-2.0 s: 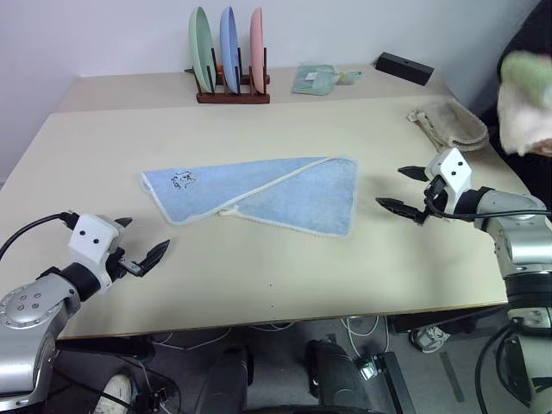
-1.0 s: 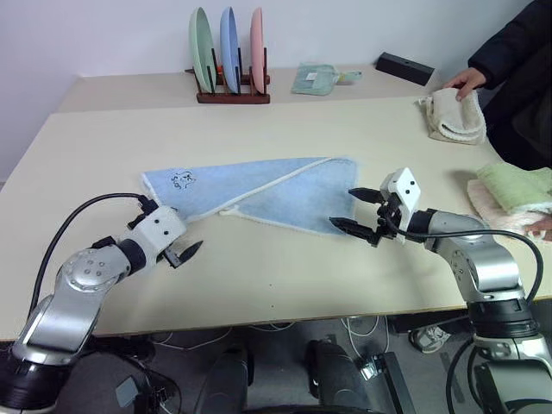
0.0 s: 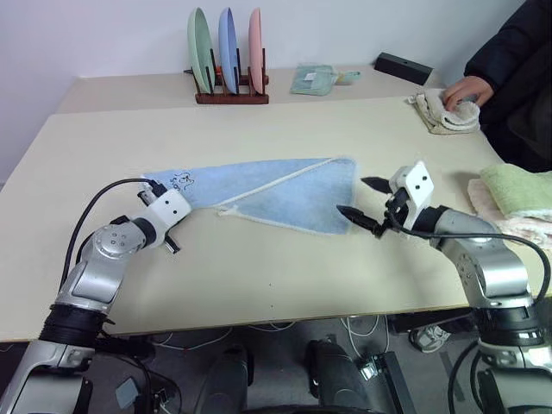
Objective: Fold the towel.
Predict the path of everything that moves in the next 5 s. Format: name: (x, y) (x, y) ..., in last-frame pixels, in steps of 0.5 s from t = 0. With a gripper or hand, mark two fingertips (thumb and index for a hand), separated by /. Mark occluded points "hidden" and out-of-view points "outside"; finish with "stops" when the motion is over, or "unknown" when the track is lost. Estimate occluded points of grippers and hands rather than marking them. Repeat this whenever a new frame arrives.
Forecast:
light blue towel: (256, 195) (249, 200) (236, 208) (221, 213) (228, 193) (235, 172) (238, 121) (248, 158) (253, 207) (254, 226) (254, 224)
left gripper: (185, 207)/(189, 210) (162, 225)/(166, 228) (154, 248)/(158, 251) (148, 262)/(152, 266) (139, 207)/(142, 211) (130, 152)/(132, 156) (118, 107)/(121, 111) (134, 183)/(137, 188) (144, 229)/(147, 234) (148, 251)/(150, 256) (145, 246)/(147, 250)
right gripper: (361, 179)/(336, 206) (353, 152)/(336, 185) (331, 144)/(322, 182) (313, 144)/(309, 180) (327, 137)/(325, 159) (341, 129)/(340, 139) (357, 95)/(357, 100) (357, 156)/(359, 163) (357, 212)/(363, 226) (360, 236)/(367, 249) (368, 224)/(372, 229)
human hand on the left: (457, 103)/(448, 110) (476, 99)/(470, 102) outside outside outside outside outside outside outside outside outside

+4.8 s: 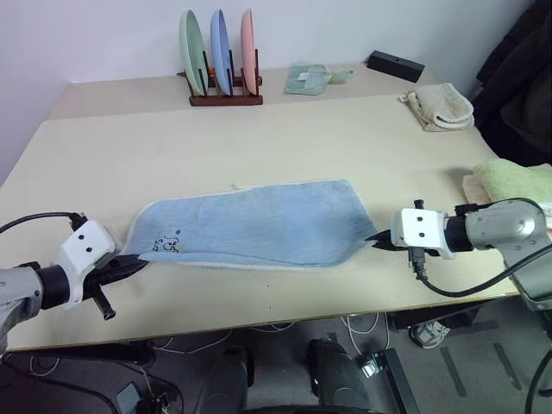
light blue towel: (254, 226) (254, 221) (253, 218) (253, 216) (255, 215) (257, 214) (257, 213) (300, 211) (320, 211) (307, 214) (296, 216)
left gripper: (147, 257)/(149, 261) (142, 229)/(145, 233) (146, 218)/(154, 227) (136, 201)/(156, 216) (187, 213)/(205, 232) (237, 224)/(254, 248) (251, 232)/(267, 257) (249, 227)/(265, 250) (247, 224)/(265, 245) (247, 227)/(264, 247) (246, 231)/(264, 250)
right gripper: (365, 239)/(371, 245) (373, 201)/(374, 206) (358, 184)/(358, 198) (348, 166)/(345, 187) (345, 193)/(345, 206) (342, 219)/(344, 226) (354, 209)/(356, 216) (405, 188)/(406, 193) (411, 179)/(409, 185) (372, 183)/(367, 191) (338, 193)/(333, 200)

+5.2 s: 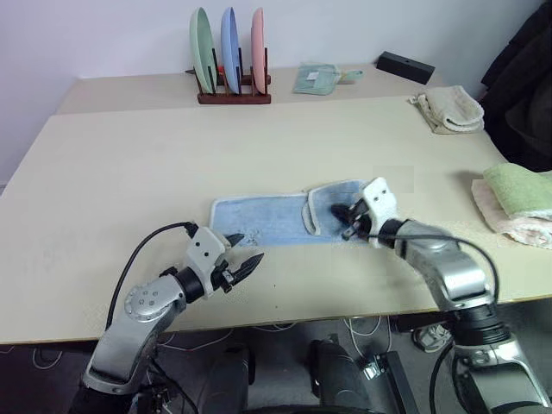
light blue towel: (296, 216) (296, 216) (296, 216) (246, 212) (223, 209) (253, 217) (251, 217) (251, 218) (248, 219) stops
left gripper: (244, 235)/(264, 253) (213, 255)/(246, 263) (241, 223)/(244, 228) (178, 199)/(182, 205) (167, 190)/(170, 194) (272, 232)/(276, 235) (242, 218)/(263, 238) (222, 200)/(225, 204) (225, 216)/(230, 219) (224, 221)/(229, 225) (226, 222)/(231, 225)
right gripper: (331, 207)/(331, 211) (327, 193)/(316, 211) (303, 196)/(292, 233) (304, 206)/(294, 244) (307, 209)/(296, 246) (313, 210)/(301, 245) (311, 204)/(304, 220) (280, 184)/(279, 188) (279, 210)/(276, 216) (269, 215)/(269, 220) (263, 217)/(265, 221)

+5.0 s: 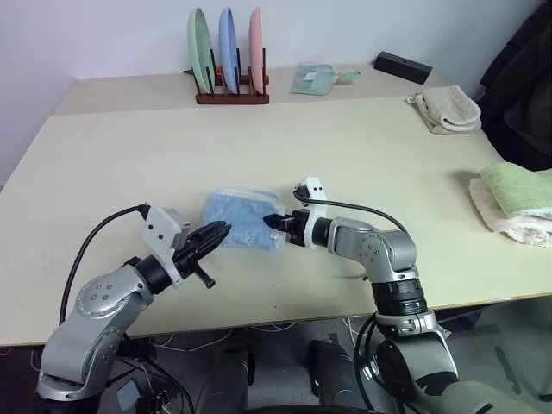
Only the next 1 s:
light blue towel: (244, 219) (372, 164) (419, 181)
left gripper: (226, 222)/(231, 225) (252, 207)/(257, 210) (271, 204)/(276, 209)
right gripper: (263, 217)/(265, 221) (388, 160)/(389, 166) (430, 195)/(429, 201)

